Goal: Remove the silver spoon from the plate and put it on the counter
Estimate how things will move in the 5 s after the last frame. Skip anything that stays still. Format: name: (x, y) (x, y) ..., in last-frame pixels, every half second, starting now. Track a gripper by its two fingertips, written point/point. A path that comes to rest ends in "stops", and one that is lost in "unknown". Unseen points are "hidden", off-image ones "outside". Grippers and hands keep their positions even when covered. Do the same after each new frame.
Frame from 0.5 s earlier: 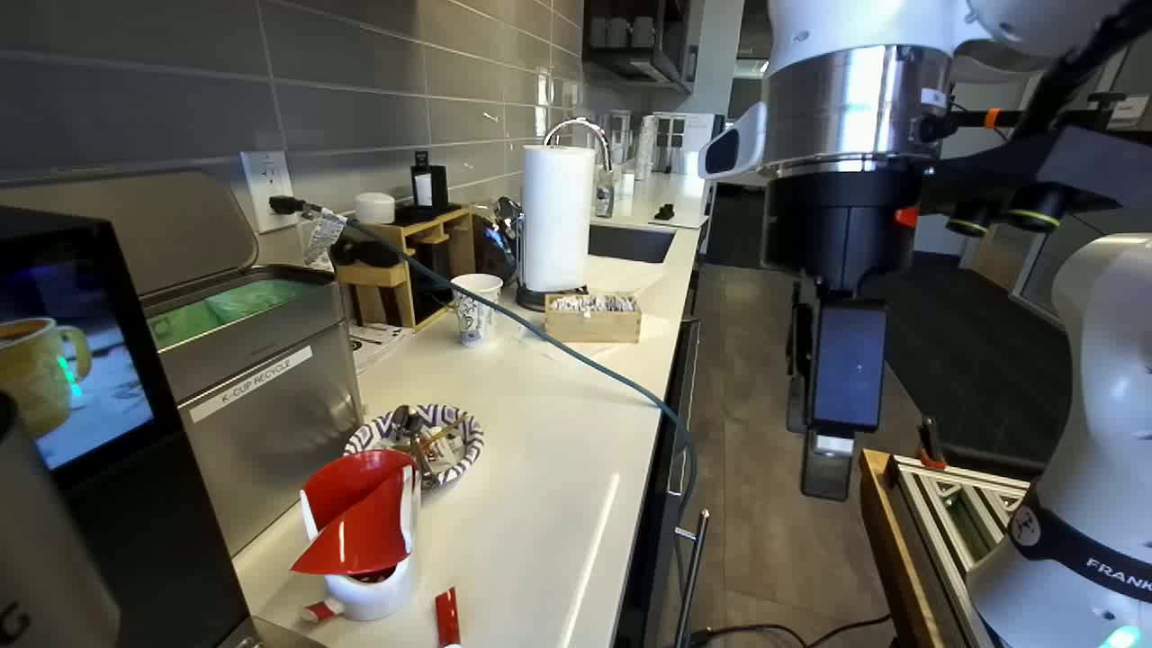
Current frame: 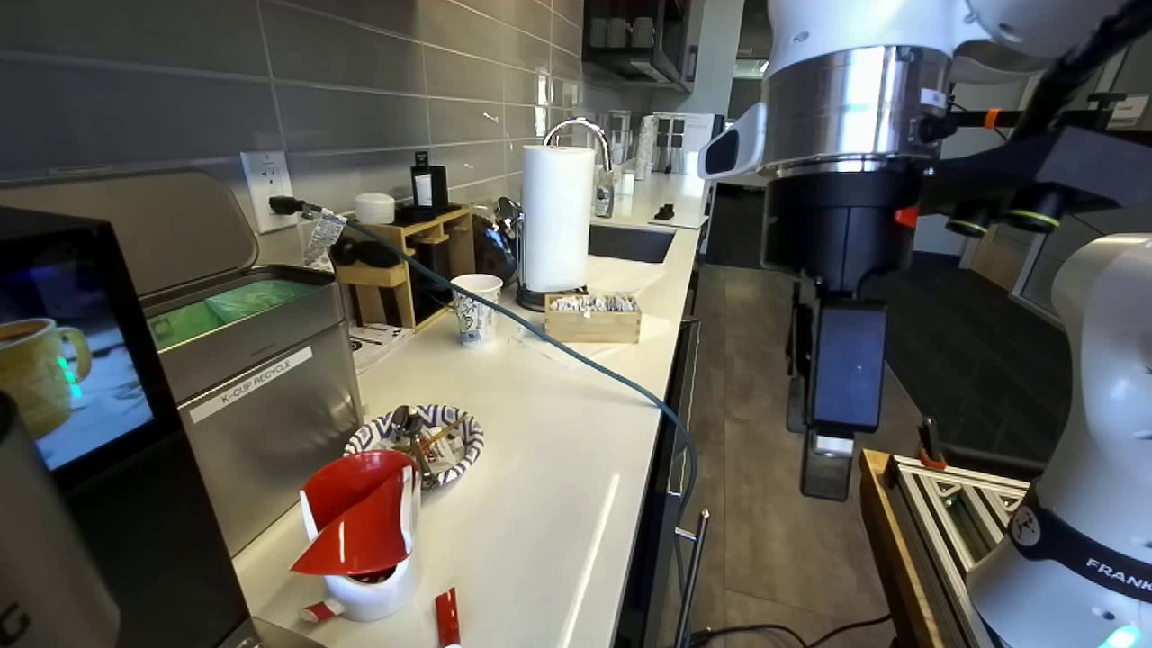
gripper: (800, 432)/(820, 492) (800, 432)/(820, 492) (689, 387)/(646, 409) (527, 338)/(436, 328) (503, 354)/(409, 347) (480, 399)/(393, 396) (463, 425)/(379, 424) (449, 439)/(367, 436) (460, 433)/(379, 430) (451, 449)/(381, 449) (431, 463)/(399, 463)

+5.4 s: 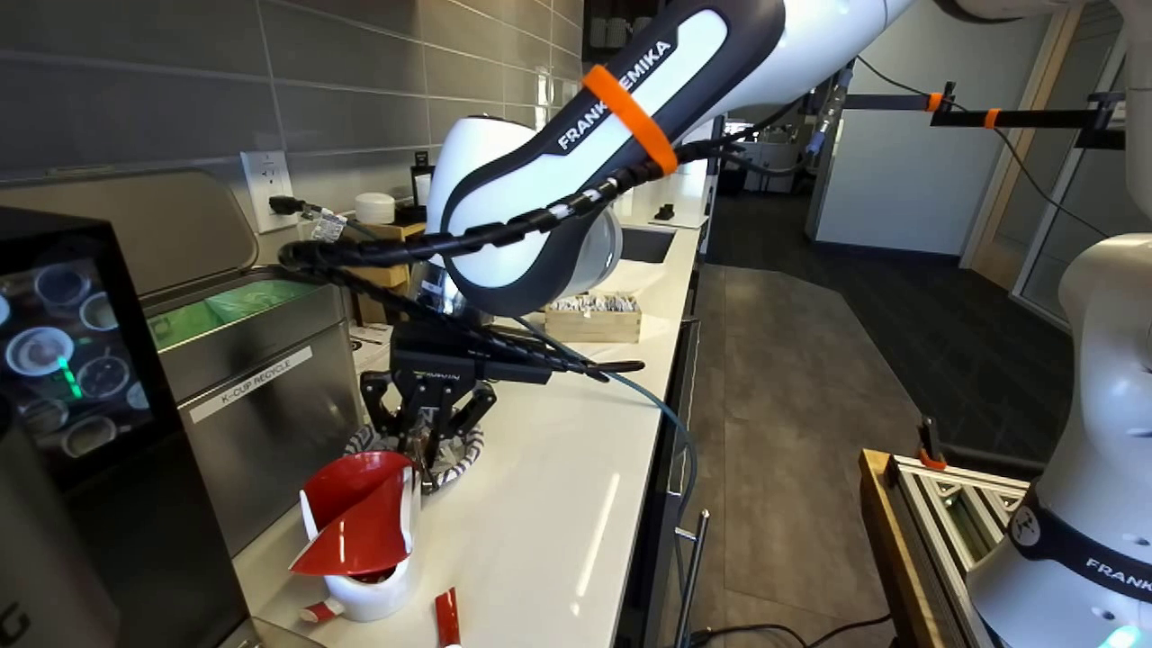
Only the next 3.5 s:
silver spoon: (418, 446) (412, 439) (406, 431) (425, 395) (481, 362) (527, 384) (535, 426) (536, 434)
gripper: (428, 462)/(399, 462) (417, 457)/(408, 457) (409, 450)/(399, 450) (423, 409)/(414, 408) (483, 361)/(476, 358) (538, 390)/(531, 389) (546, 439)/(530, 440) (564, 423)/(511, 425)

